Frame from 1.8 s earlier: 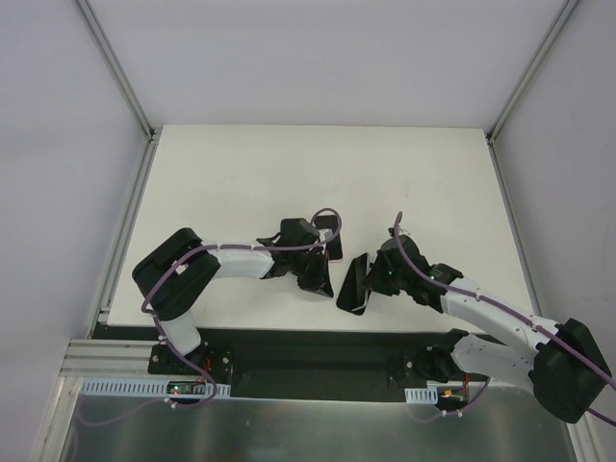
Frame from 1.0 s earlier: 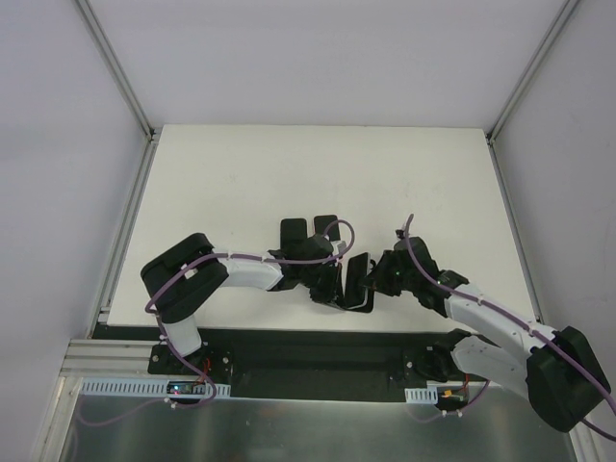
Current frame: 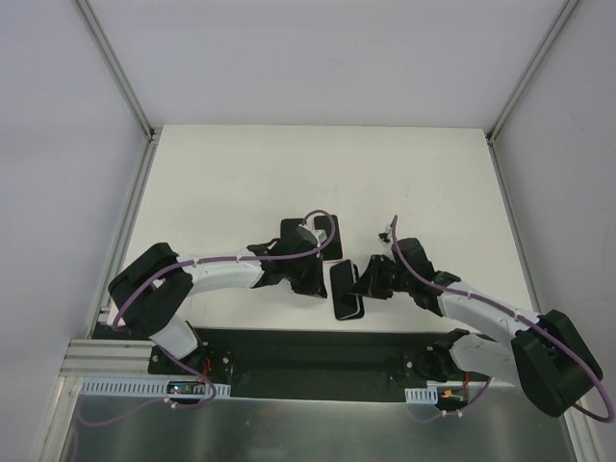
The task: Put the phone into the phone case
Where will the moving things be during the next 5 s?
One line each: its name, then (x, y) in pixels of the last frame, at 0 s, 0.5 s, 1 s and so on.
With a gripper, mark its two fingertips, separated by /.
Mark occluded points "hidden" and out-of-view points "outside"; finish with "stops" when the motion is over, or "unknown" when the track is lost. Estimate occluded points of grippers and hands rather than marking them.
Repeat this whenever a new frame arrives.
robot's right gripper: (350, 291)/(350, 291) (349, 294)/(351, 294) (359, 298)/(369, 300) (360, 301)/(363, 301) (355, 303)/(357, 303) (354, 301)/(362, 303) (353, 297)/(371, 299) (342, 296)/(361, 298) (342, 290)/(356, 296) (345, 294)/(358, 298) (349, 297)/(356, 299)

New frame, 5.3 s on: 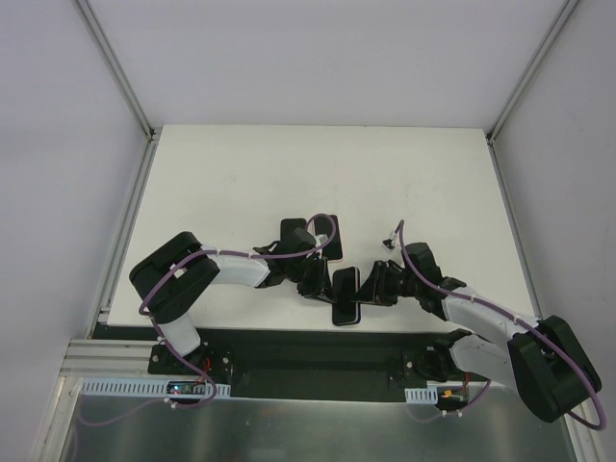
black smartphone: (346, 295) (346, 296) (348, 297) (348, 297) (346, 287) (343, 276) (340, 274) (342, 276) (344, 277) (344, 276) (334, 288)
black phone case: (346, 296) (347, 297) (348, 298) (348, 298) (347, 287) (344, 277) (340, 275) (342, 276) (344, 277) (344, 276) (334, 288)
robot's left gripper: (334, 300)/(337, 300) (334, 301)/(337, 300) (335, 301)/(338, 301) (336, 302)/(339, 302) (323, 290)/(334, 290) (322, 276)/(332, 280) (337, 276)/(340, 277) (342, 279)/(342, 279) (344, 277)/(344, 277) (343, 274)/(344, 275) (334, 286)/(335, 287)
robot's right gripper: (351, 298)/(354, 299) (351, 298)/(353, 299) (353, 299)/(355, 300) (351, 301)/(357, 303) (355, 299)/(356, 299) (353, 283)/(353, 283) (351, 283)/(351, 283) (350, 292)/(352, 288) (350, 301)/(353, 297) (350, 298)/(350, 298) (358, 285)/(367, 280)

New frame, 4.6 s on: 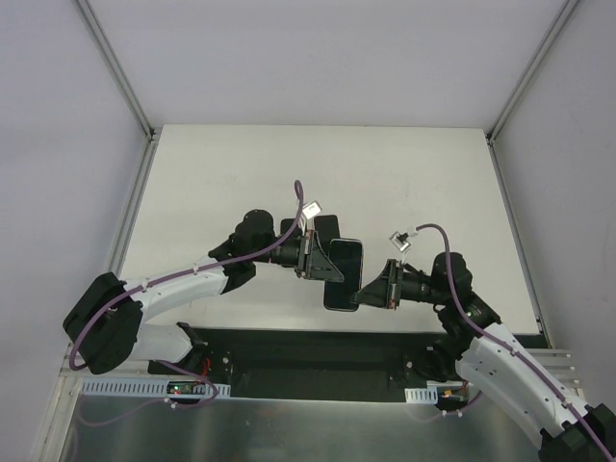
black smartphone: (344, 275) (332, 291) (328, 301) (327, 302) (330, 300) (332, 298) (330, 303) (333, 299) (335, 288) (335, 269) (337, 265)
black phone case: (344, 275) (332, 291) (328, 301) (327, 302) (330, 300) (332, 298) (330, 303) (333, 299) (335, 288) (335, 269) (337, 265)
robot's left gripper: (342, 274)/(343, 275) (332, 292)/(333, 293) (328, 303)/(328, 304) (328, 304)/(328, 305) (329, 301)/(330, 302) (331, 298)/(332, 299) (330, 302)/(331, 303) (330, 303)/(331, 304) (335, 293)/(336, 294) (335, 270)/(335, 270) (338, 264)/(338, 264)
robot's right gripper: (350, 297)/(350, 297) (357, 283)/(368, 277) (350, 287)/(359, 281) (345, 281)/(350, 277) (348, 278)/(350, 277) (349, 275)/(352, 274) (349, 284)/(352, 280) (354, 282)/(354, 282) (354, 279)/(363, 274) (348, 296)/(354, 290) (347, 291)/(348, 289)

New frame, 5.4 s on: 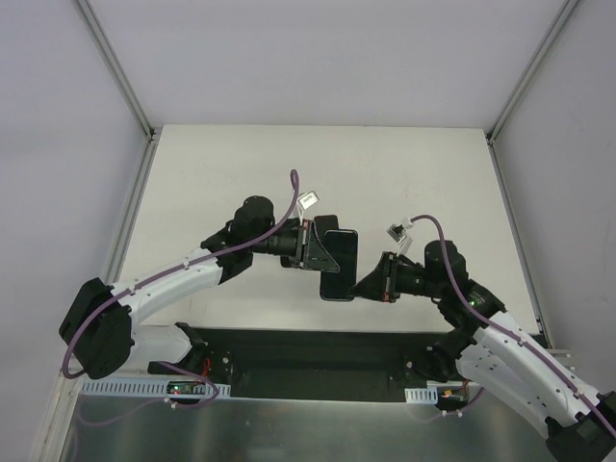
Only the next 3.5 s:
black smartphone: (339, 265) (301, 249) (262, 230) (261, 231) stops
black phone case: (339, 265) (301, 249) (262, 230) (261, 231) stops
robot's left gripper: (338, 266)/(339, 267) (298, 248)/(299, 248) (261, 234)/(262, 232) (260, 233)/(264, 230) (246, 230)/(259, 224) (243, 204)/(269, 204) (260, 246)/(280, 257) (263, 241)/(281, 253)
robot's right gripper: (349, 290)/(349, 290) (358, 280)/(377, 281) (367, 290)/(389, 287) (373, 293)/(397, 287) (376, 289)/(401, 283) (405, 266)/(438, 269) (399, 259)/(434, 263) (397, 260)/(430, 264)

